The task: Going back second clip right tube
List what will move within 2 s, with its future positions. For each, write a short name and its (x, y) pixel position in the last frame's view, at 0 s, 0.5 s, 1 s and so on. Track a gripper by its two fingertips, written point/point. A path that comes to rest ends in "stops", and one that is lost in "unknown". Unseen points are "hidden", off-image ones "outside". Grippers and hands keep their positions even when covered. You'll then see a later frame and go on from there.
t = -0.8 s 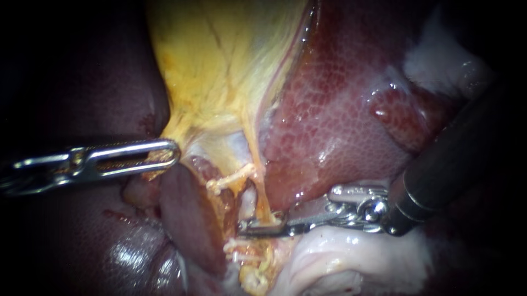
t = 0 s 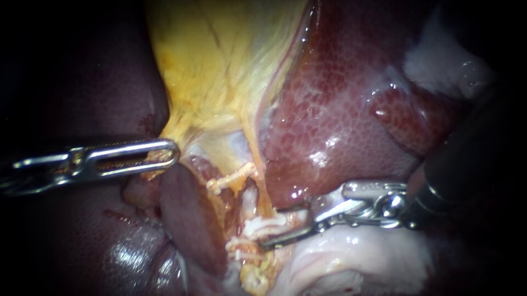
yellow gallbladder: (227, 64) (227, 64) (231, 65) (244, 66) (251, 67)
left gripper: (177, 149)/(175, 157) (177, 150)/(175, 158) (189, 152)/(187, 160) (221, 156)/(219, 164) (240, 159)/(239, 167)
right gripper: (262, 212)/(262, 244) (316, 172)/(321, 219) (333, 146)/(338, 198) (332, 149)/(340, 202) (332, 150)/(341, 204)

